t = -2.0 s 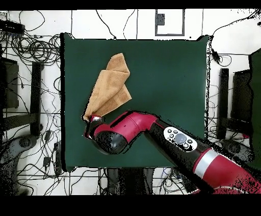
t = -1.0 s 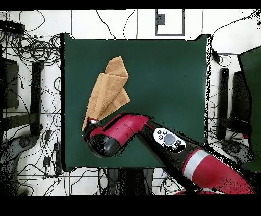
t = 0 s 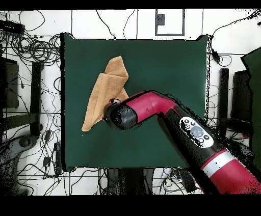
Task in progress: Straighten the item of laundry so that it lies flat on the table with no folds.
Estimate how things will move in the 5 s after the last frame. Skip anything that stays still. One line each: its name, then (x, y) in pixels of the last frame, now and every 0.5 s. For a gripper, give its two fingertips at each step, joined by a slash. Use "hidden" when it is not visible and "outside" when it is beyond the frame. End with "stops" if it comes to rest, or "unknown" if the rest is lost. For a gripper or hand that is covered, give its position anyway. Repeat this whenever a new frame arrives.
gripper: (109, 112)/(112, 104) (116, 97)/(120, 89) (121, 93)/(125, 85) (124, 97)/(128, 90) (125, 101)/(129, 94) (125, 105)/(129, 98) (125, 104)/(129, 98) (124, 103)/(128, 98) (126, 100)/(126, 100) stops

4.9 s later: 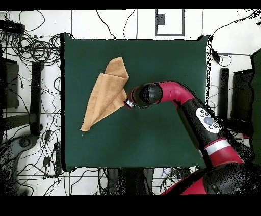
orange towel: (108, 92) (108, 92) (115, 92) (123, 93) (135, 95) (155, 95) (175, 93) (193, 90) (198, 83) (199, 83) (197, 84)
gripper: (127, 100)/(127, 100) (129, 100)/(129, 100) (137, 97)/(137, 97) (146, 100)/(146, 100) (159, 100)/(159, 100) (179, 95)/(179, 95) (201, 92)/(201, 92) (221, 86)/(221, 86) (230, 75)/(230, 75) (227, 78)/(227, 78) (222, 87)/(222, 87)

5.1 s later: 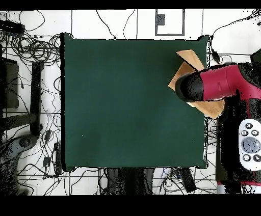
gripper: (222, 89)/(222, 89) (221, 100)/(221, 100) (208, 100)/(208, 99) (202, 101)/(203, 93) (198, 100)/(199, 92) (181, 95)/(182, 86) (167, 96)/(168, 89) (165, 97)/(166, 90) (168, 93)/(168, 85) (169, 90)/(170, 82) (167, 91)/(168, 83)

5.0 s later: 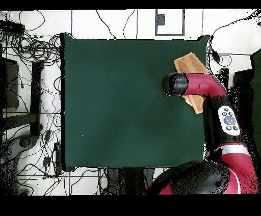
orange towel: (192, 83) (192, 83) (192, 83) (192, 83) (192, 83) (192, 83) (192, 83) (192, 84) (192, 84) (192, 84) (187, 86)
gripper: (168, 90)/(168, 83) (168, 89)/(168, 82) (168, 89)/(167, 82) (168, 89)/(167, 82) (172, 89)/(172, 81) (175, 89)/(175, 81) (176, 91)/(176, 83) (177, 87)/(177, 87) (177, 87)/(177, 87) (175, 89)/(175, 89) (167, 88)/(167, 88)

